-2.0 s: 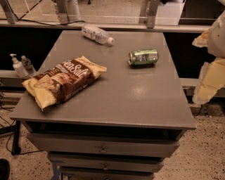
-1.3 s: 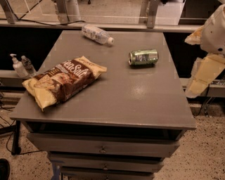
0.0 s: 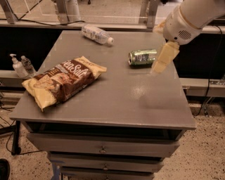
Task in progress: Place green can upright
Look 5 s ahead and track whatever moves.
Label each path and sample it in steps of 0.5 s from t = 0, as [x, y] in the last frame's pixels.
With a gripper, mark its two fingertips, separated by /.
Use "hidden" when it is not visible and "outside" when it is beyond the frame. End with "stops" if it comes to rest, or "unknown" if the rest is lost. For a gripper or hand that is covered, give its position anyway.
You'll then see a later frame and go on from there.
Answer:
green soda can: [143, 58] [143, 58] [143, 58] [143, 58] [143, 58] [144, 58] [144, 59] [146, 54] [143, 47] [139, 40] [137, 35]
robot gripper with yellow fingers: [154, 74]/[154, 30] [145, 73]/[146, 34] [137, 73]/[139, 37] [136, 74]/[135, 40] [136, 74]/[134, 43] [135, 72]/[133, 47] [135, 67]/[133, 51] [136, 62]/[135, 46] [132, 54]/[133, 39] [127, 43]/[129, 29] [125, 34]/[129, 23]

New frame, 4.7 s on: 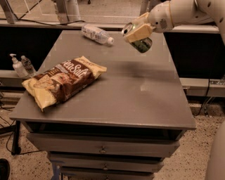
green soda can: [137, 38] [137, 34] [136, 35] [137, 43] [138, 50] [138, 55] [139, 58] stops
robot gripper with yellow fingers: [125, 39]/[129, 25] [125, 32]/[129, 21] [126, 30]/[131, 20] [128, 37]/[134, 29] [130, 43]/[137, 36] [132, 48]/[138, 41] [133, 51]/[140, 44] [134, 52]/[141, 46] [135, 57]/[144, 47] [136, 61]/[149, 47] [140, 61]/[155, 47]

